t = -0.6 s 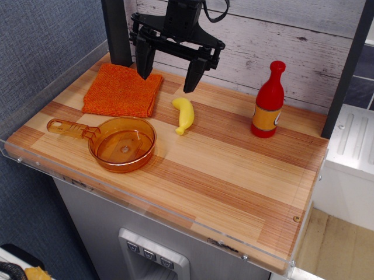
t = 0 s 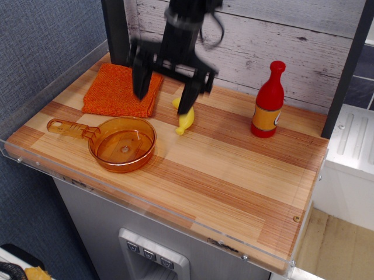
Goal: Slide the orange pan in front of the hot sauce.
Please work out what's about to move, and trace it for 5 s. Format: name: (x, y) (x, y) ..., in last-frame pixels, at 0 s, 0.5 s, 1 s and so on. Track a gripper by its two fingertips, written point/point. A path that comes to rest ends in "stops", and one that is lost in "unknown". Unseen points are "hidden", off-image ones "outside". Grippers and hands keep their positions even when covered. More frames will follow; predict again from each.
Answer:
orange transparent pan: (102, 145) (102, 145) (102, 145) (102, 145) (97, 145) (87, 144) (106, 143) (159, 142) (202, 150) (226, 168) (229, 169)
black robot gripper: (140, 99)/(182, 114) (129, 122)/(169, 139) (118, 144)/(156, 163) (110, 163)/(145, 183) (118, 164)/(141, 181) (128, 163)/(138, 169) (155, 163)/(164, 170) (210, 165)/(220, 172) (254, 173)/(265, 181) (276, 188)/(287, 196) (277, 189)/(288, 198)

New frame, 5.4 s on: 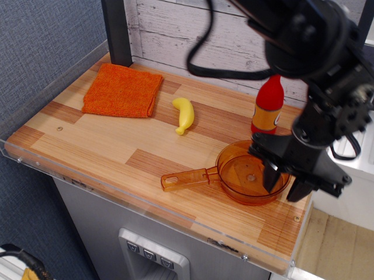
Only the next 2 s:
black robot gripper: (268, 191)/(292, 201) (249, 167)/(293, 189) (200, 129)/(244, 148) (155, 93)/(194, 106) (154, 80)/(191, 91)

